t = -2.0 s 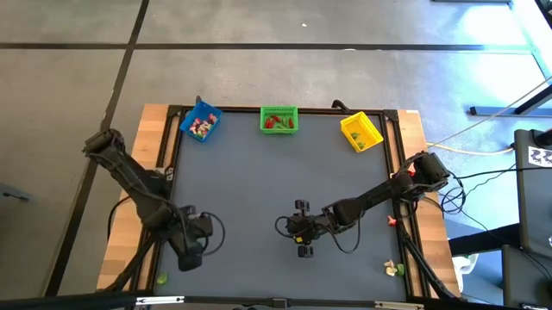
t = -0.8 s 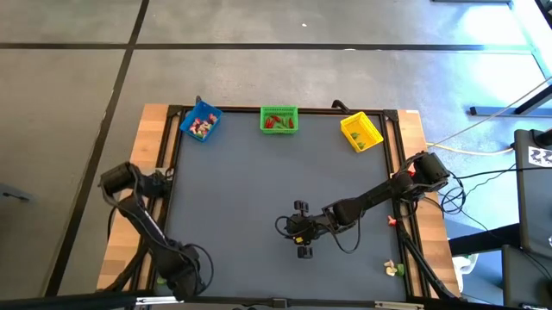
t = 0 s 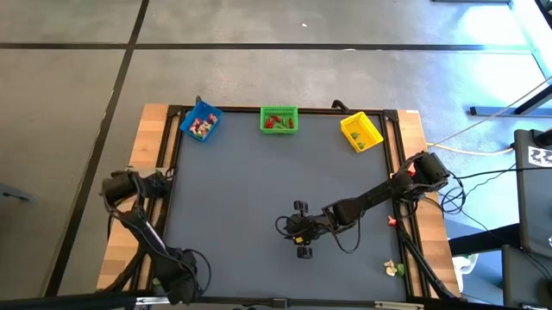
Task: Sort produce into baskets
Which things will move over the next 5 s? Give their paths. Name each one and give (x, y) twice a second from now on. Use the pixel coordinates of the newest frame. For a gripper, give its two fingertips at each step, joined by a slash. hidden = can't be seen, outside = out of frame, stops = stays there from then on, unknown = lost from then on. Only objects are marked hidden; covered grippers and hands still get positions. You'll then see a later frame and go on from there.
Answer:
green toy vegetable: (159, 281) (159, 279) (165, 269) hidden hidden (248, 213) (256, 218) (256, 218) hidden hidden hidden
robot's left gripper: (157, 273)/(162, 282) (160, 277)/(161, 279) (167, 266)/(168, 269) (200, 242)/(201, 245) (228, 215)/(229, 218) (250, 211)/(251, 214) (259, 215)/(260, 219) (259, 215)/(260, 219) (258, 210)/(260, 221) stops
robot's right gripper: (285, 238)/(285, 230) (285, 238)/(284, 230) (285, 239)/(284, 231) (281, 237)/(282, 223) (269, 229)/(268, 211) (257, 232)/(256, 212) (256, 231)/(254, 214) (255, 222)/(254, 220) (258, 219)/(258, 216) (286, 204)/(287, 201) (315, 182)/(316, 179)

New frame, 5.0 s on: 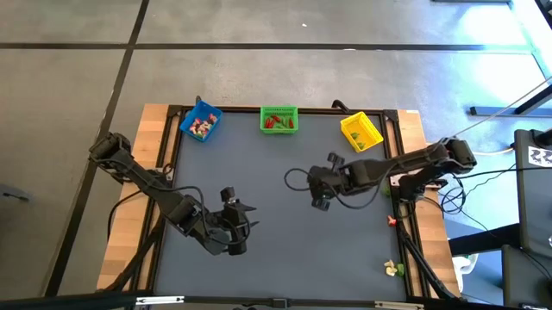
robot's right gripper: (315, 182)/(316, 179) (339, 155)/(341, 152) (356, 133)/(358, 131) (366, 128)/(369, 126) (363, 136)/(365, 135) (362, 142)/(364, 140) (361, 142)/(369, 137) (366, 152)/(373, 146) (362, 168)/(369, 160) (361, 179)/(367, 170) (371, 191)/(377, 183)

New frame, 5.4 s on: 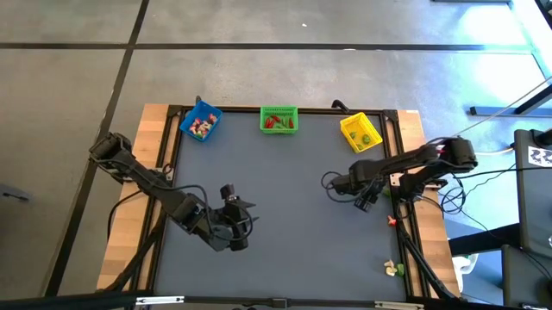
robot's right gripper: (375, 196)/(380, 188) (382, 196)/(385, 187) (389, 194)/(391, 187) (389, 191)/(389, 189) (381, 189)/(382, 186) (377, 182)/(378, 180) (371, 166)/(373, 164) (358, 141)/(361, 140) (362, 138)/(365, 137) (360, 144)/(367, 141) (363, 143)/(370, 139)

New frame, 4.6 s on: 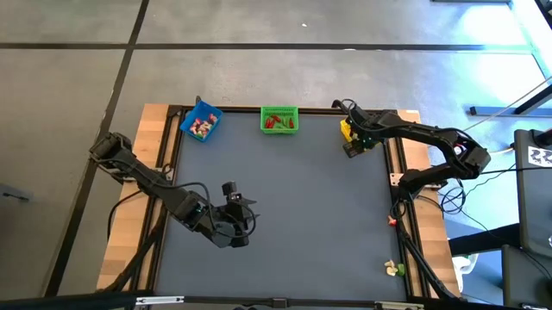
robot's right gripper: (358, 148)/(366, 144) (363, 143)/(370, 139) (362, 168)/(369, 163) (362, 191)/(368, 186) (370, 212)/(376, 205) (378, 224)/(384, 217) (380, 226)/(387, 217) (390, 230)/(395, 219) (394, 228)/(398, 216) (394, 222)/(395, 217) (376, 215)/(376, 212)

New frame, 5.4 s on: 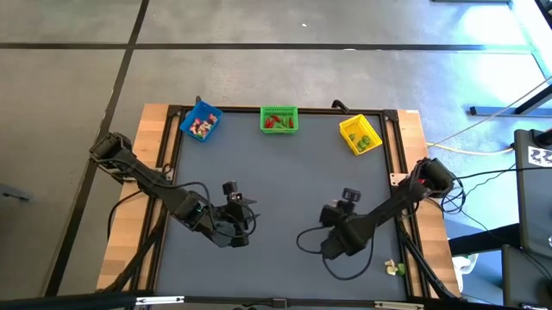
red toy mushroom: hidden (304, 213) (285, 218) (284, 219) (283, 221) (282, 221) (261, 205) hidden hidden hidden hidden
robot's left gripper: (257, 203)/(259, 214) (263, 205)/(265, 217) (273, 214)/(275, 225) (281, 214)/(282, 224) (283, 220)/(283, 221) (282, 220)/(282, 220) (263, 207)/(263, 208) (231, 166)/(231, 166) (212, 140)/(212, 140) (201, 122)/(203, 123) (199, 128)/(201, 129)
robot's right gripper: (338, 208)/(340, 204) (303, 215)/(304, 211) (283, 220)/(284, 216) (282, 220)/(282, 216) (281, 221)/(281, 217) (282, 222)/(284, 213) (300, 236)/(303, 225) (312, 247)/(315, 237) (319, 245)/(323, 236) (317, 244)/(321, 234) (316, 241)/(320, 232)

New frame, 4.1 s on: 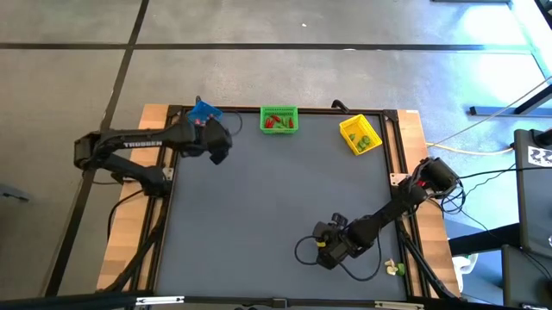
cream toy mushroom: (389, 264) (389, 264) (389, 264) (389, 264) (389, 264) hidden hidden hidden hidden hidden (329, 229)
robot's left gripper: (209, 136)/(210, 136) (200, 121)/(201, 123) (197, 129)/(199, 131) (193, 127)/(201, 133) (201, 124)/(209, 131) (216, 139)/(222, 146) (219, 143)/(225, 151) (219, 143)/(224, 151) (219, 143)/(224, 151) (220, 144)/(225, 152) (238, 156)/(241, 165)
robot's right gripper: (318, 245)/(322, 236) (316, 243)/(320, 234) (316, 241)/(320, 232) (315, 242)/(319, 233) (321, 250)/(325, 240) (349, 264)/(351, 254) (385, 268)/(387, 257) (388, 267)/(390, 256) (390, 265)/(391, 258) (374, 263)/(375, 259) (334, 236)/(335, 233)

